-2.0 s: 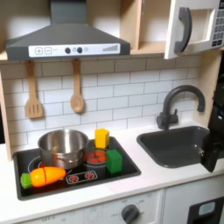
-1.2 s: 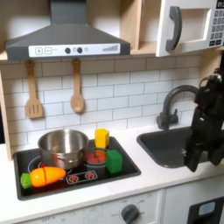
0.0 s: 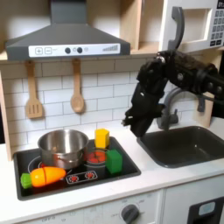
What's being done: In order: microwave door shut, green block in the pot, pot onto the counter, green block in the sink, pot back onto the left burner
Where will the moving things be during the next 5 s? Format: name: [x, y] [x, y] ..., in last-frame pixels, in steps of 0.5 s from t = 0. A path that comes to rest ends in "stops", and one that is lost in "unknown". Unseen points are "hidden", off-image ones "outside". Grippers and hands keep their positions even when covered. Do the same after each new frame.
gripper: [139, 132] [120, 108] [108, 87] [101, 75] [95, 68] [89, 61] [84, 55] [81, 52] [79, 48] [94, 59] [115, 66]

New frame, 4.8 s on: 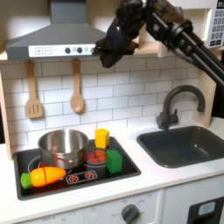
white microwave door: [193, 25] [193, 25] [193, 25] [193, 25] [193, 25] [193, 25] [192, 24] [186, 23] [184, 23] [182, 22] [182, 22]
gripper: [107, 60] [128, 77] [152, 89] [182, 89] [197, 86] [194, 78] [185, 75] [172, 70] [165, 65] [158, 62] [157, 65]

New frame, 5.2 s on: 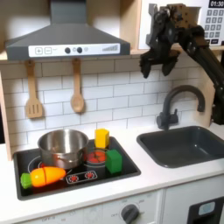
gripper: [154, 70] [143, 90] [137, 111] [133, 119] [127, 128] [123, 137] [117, 144] [116, 150] [115, 156] [111, 162] [112, 165]

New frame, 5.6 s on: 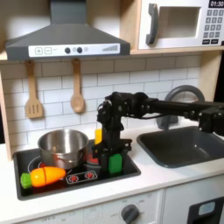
green block: [114, 161] [113, 160] [110, 148] [97, 136] [81, 130] [74, 138] [68, 145] [66, 148] [66, 149] [84, 147] [95, 148]
steel pot: [63, 149] [63, 149] [63, 149] [63, 149] [63, 149] [63, 149] [63, 149] [63, 149] [63, 149] [81, 148] [93, 150]
gripper: [111, 165] [112, 164] [108, 150] [94, 131] [77, 131] [67, 135] [66, 138] [67, 144] [69, 144] [86, 148] [99, 147]

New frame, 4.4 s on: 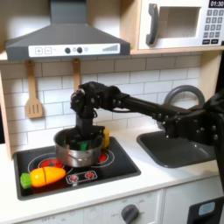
green block: [82, 147] [93, 148] [105, 148] [116, 147] [128, 145] [129, 145] [129, 145] [129, 145] [129, 145] [130, 144] [131, 143]
steel pot: [79, 148] [90, 149] [104, 150] [117, 149] [131, 148] stops
yellow block: [103, 138] hidden hidden hidden [110, 136] stops
gripper: [83, 148] [96, 147] [112, 145] [124, 144] [137, 142] [136, 142] [130, 137] [127, 137] [127, 139] [127, 140] [128, 142]

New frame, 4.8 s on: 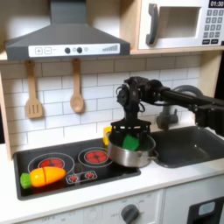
green block: [131, 143] [131, 143] [129, 143] [127, 143] [126, 144] [126, 145] [126, 145] [126, 145] [127, 146] [128, 145] [126, 138]
gripper: [129, 142] [128, 142] [127, 141] [124, 138] [124, 138] [124, 136] [124, 138] [126, 142] [126, 145] [125, 145] [125, 136]

